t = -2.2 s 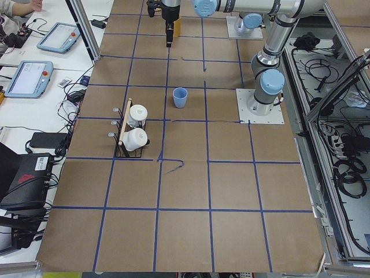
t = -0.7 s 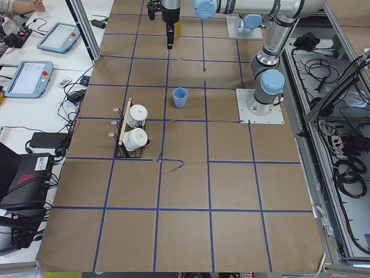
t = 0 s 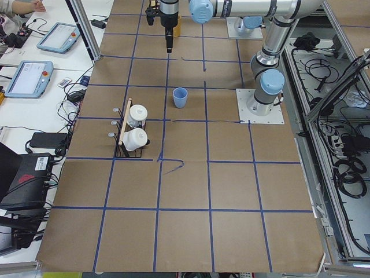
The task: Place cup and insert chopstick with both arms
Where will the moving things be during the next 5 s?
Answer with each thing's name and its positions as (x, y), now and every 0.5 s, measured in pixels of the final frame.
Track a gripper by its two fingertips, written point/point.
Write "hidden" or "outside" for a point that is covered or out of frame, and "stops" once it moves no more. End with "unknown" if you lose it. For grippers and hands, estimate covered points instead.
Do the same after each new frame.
light blue cup: (180, 97) (180, 97) (180, 97) (180, 97) (180, 97) (180, 93) (180, 78) (180, 63) (181, 54) (179, 53) (174, 52)
black robot gripper: (169, 53)/(169, 50) (174, 71)/(174, 67) (178, 88)/(178, 84) (181, 100)/(180, 95) (182, 101)/(181, 97) (183, 96)/(181, 92) (183, 81)/(182, 77) (184, 65)/(182, 61) (185, 55)/(183, 51) (183, 54)/(181, 50) (177, 53)/(176, 49)

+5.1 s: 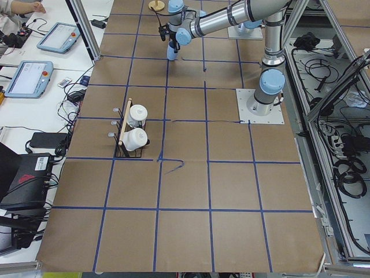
black robot gripper: (176, 53)/(175, 49) (173, 53)/(172, 49) (167, 55)/(167, 51) (163, 57)/(163, 53) (168, 55)/(168, 51) (170, 53)/(170, 50) (172, 52)/(172, 49) (172, 51)/(172, 48) (170, 51)/(171, 47) (168, 50)/(169, 47) (167, 49)/(168, 46)

